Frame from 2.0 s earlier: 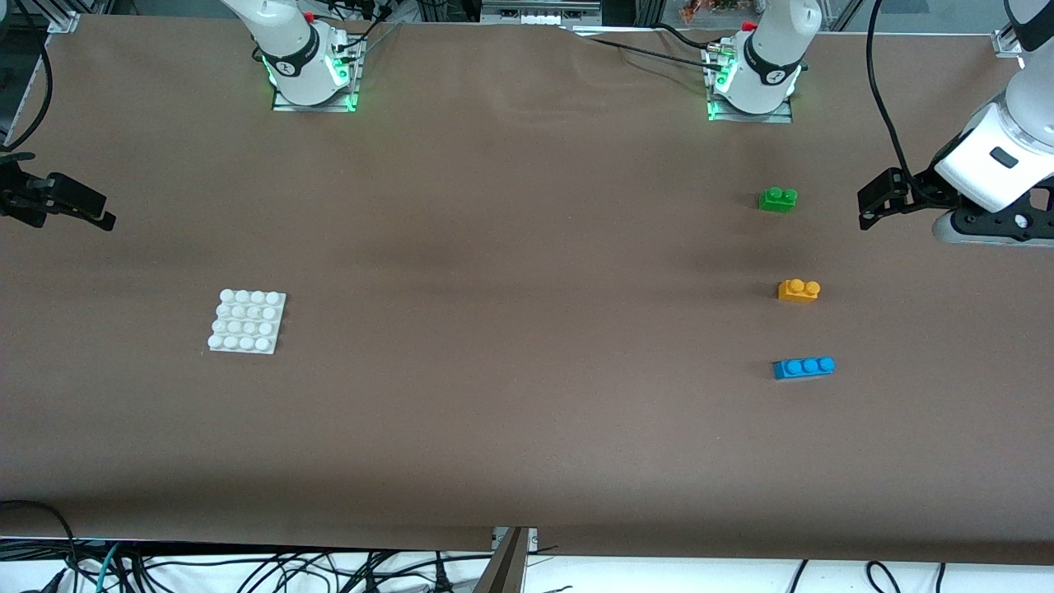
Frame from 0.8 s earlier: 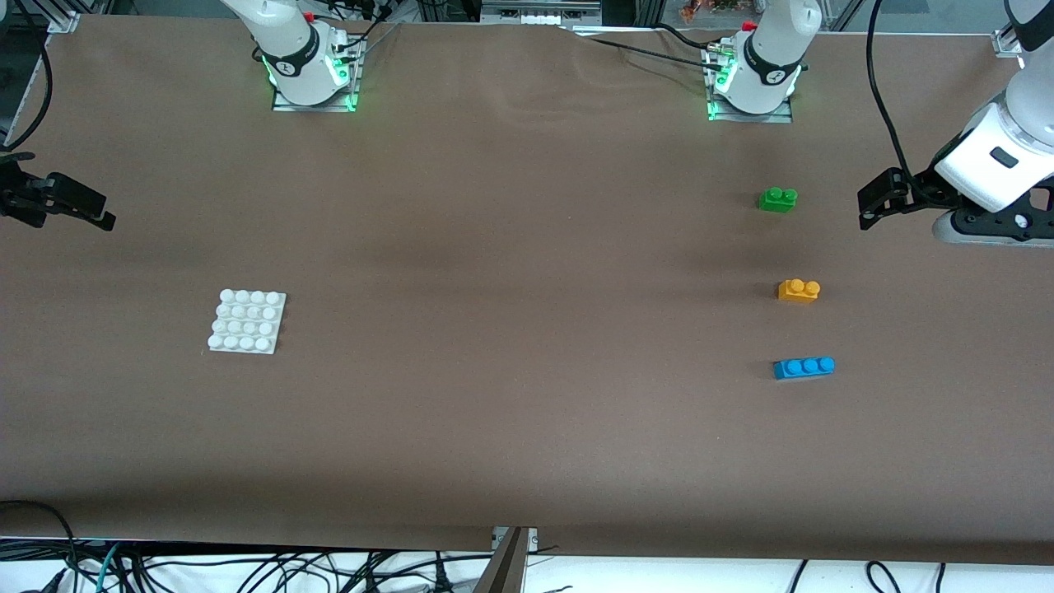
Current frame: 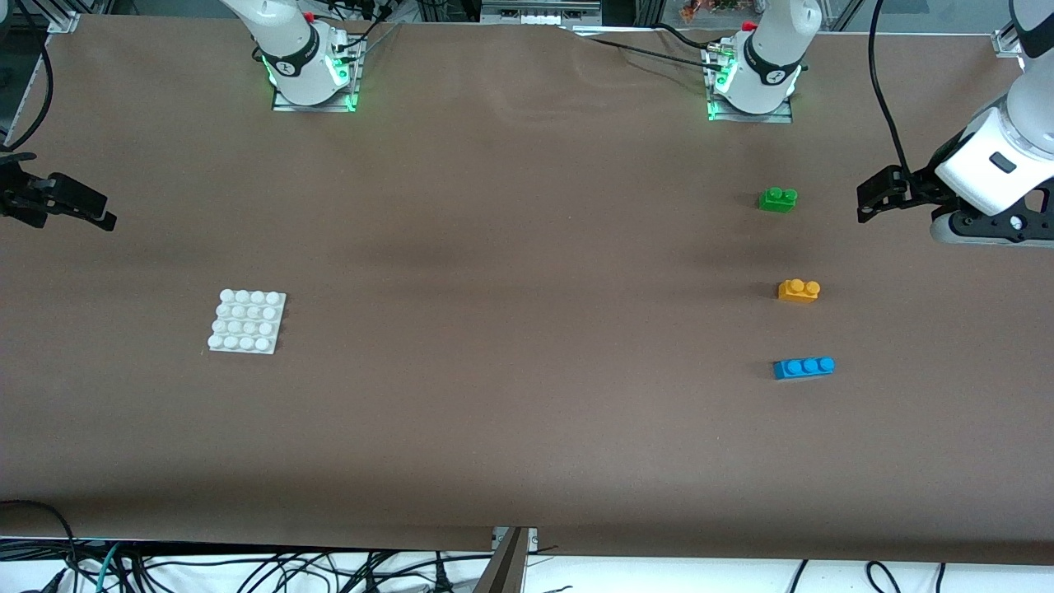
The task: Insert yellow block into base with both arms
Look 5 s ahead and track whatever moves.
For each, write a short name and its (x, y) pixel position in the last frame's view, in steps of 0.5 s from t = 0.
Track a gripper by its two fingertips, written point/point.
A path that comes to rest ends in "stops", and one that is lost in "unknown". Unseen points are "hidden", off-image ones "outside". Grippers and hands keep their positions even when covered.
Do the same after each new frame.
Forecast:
robot's right gripper: (47, 222)/(110, 224) (47, 222)/(110, 224) (47, 222)/(110, 224) (47, 222)/(110, 224) (47, 222)/(110, 224) (47, 222)/(110, 224) (59, 231)/(120, 234) (112, 268)/(166, 272) (166, 312)/(212, 316) (192, 320)/(235, 323) (205, 317)/(247, 323)

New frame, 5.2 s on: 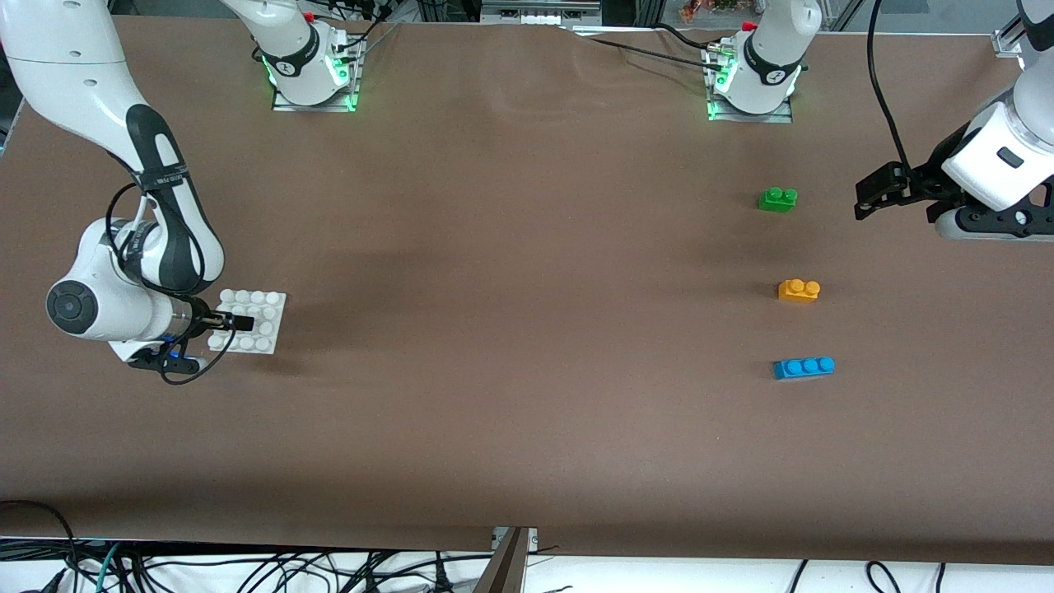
white studded base: (247, 321) (247, 321) (247, 321) (247, 321) (261, 323) (297, 327) (332, 330) (376, 328) (420, 321) (453, 315) (493, 305)
robot's right gripper: (208, 318)/(249, 323) (215, 318)/(256, 322) (216, 318)/(257, 322) (216, 318)/(257, 322) (221, 321)/(263, 323) (254, 333)/(298, 331) (299, 337)/(341, 333) (351, 328)/(392, 328) (394, 320)/(436, 321) (433, 310)/(474, 313) (464, 301)/(505, 305)

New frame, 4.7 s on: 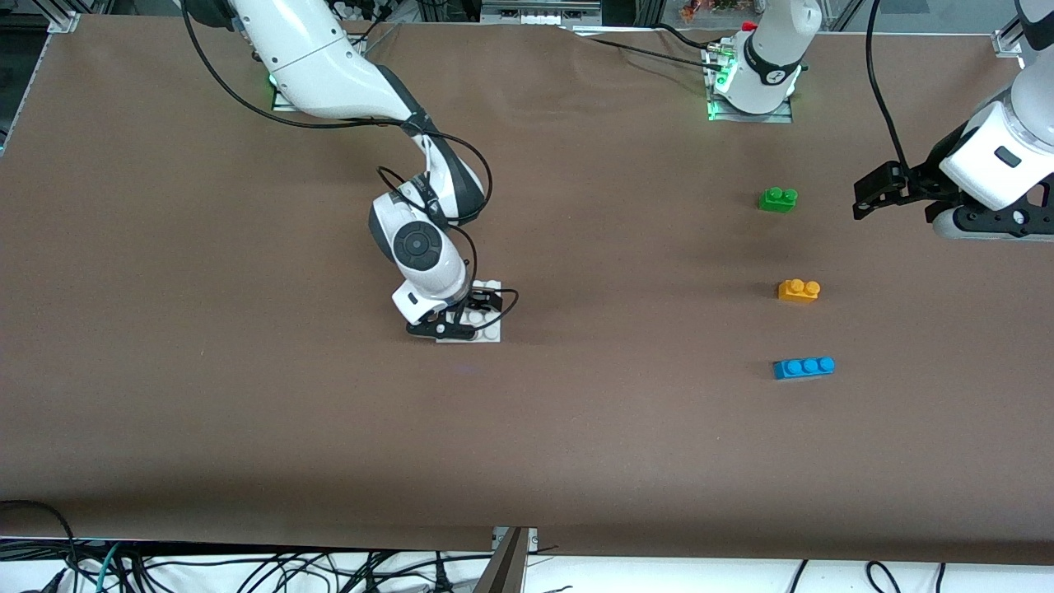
white studded base: (469, 311) (505, 302) (514, 298) stops
robot's left gripper: (857, 212)/(924, 215) (853, 211)/(920, 214) (853, 211)/(920, 214) (853, 211)/(920, 214) (862, 213)/(929, 215) (853, 217)/(919, 219) (843, 234)/(905, 235) (823, 272)/(875, 271) (802, 279)/(848, 279) (790, 287)/(833, 288) (785, 289)/(826, 290)
robot's right gripper: (444, 307)/(485, 311) (483, 294)/(524, 296) (488, 291)/(530, 294) (494, 295)/(537, 297) (467, 315)/(514, 311) (380, 343)/(433, 342) (266, 335)/(324, 339) (123, 290)/(185, 299) (22, 233)/(86, 247) (25, 229)/(92, 238) (32, 230)/(98, 238)

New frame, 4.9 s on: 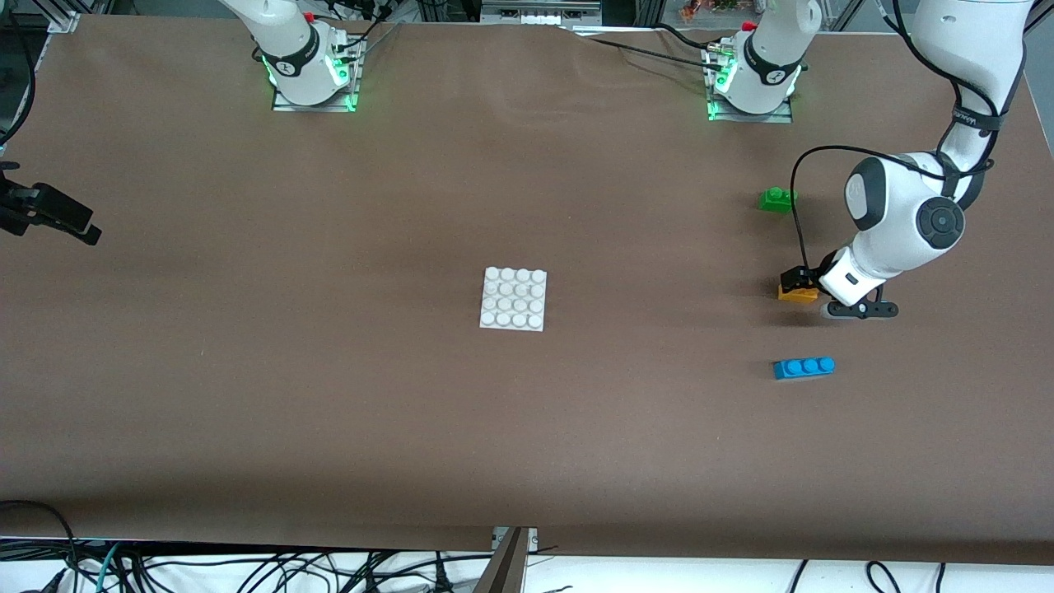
yellow block: (799, 290) (799, 290) (799, 290) (806, 286) (784, 283) (703, 278) (627, 272) (565, 263) (522, 262) (517, 277) (515, 282)
robot's left gripper: (785, 288)/(827, 289) (780, 291)/(820, 291) (784, 291)/(813, 291) (796, 284)/(827, 286) (765, 280)/(798, 283) (705, 278)/(738, 281) (600, 264)/(633, 265) (527, 260)/(559, 258) (505, 272)/(536, 269) (499, 279)/(530, 276) (497, 279)/(528, 276)
robot's right gripper: (27, 229)/(93, 238) (34, 231)/(101, 239) (34, 231)/(101, 239) (35, 231)/(102, 239) (37, 231)/(104, 239) (39, 232)/(106, 239) stops

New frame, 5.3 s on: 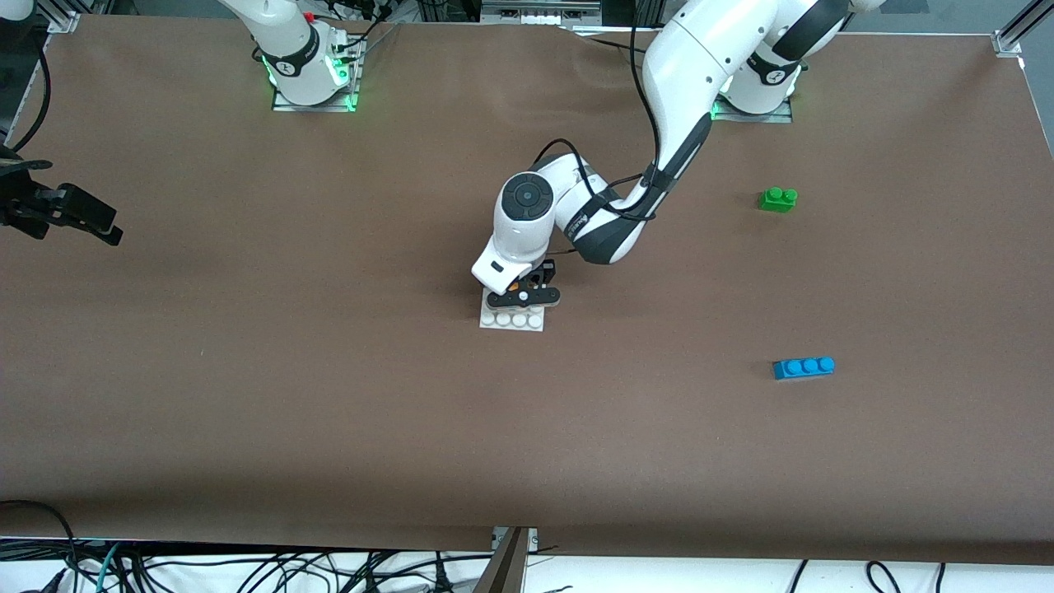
robot's left gripper: (497, 286)/(527, 284) (496, 288)/(526, 286) (496, 287)/(526, 286) (497, 285)/(528, 284) (498, 283)/(528, 281) (496, 283)/(532, 280) (489, 283)/(532, 280) (510, 278)/(559, 271) (612, 260)/(667, 250) (737, 215)/(799, 211) (856, 193)/(921, 191)

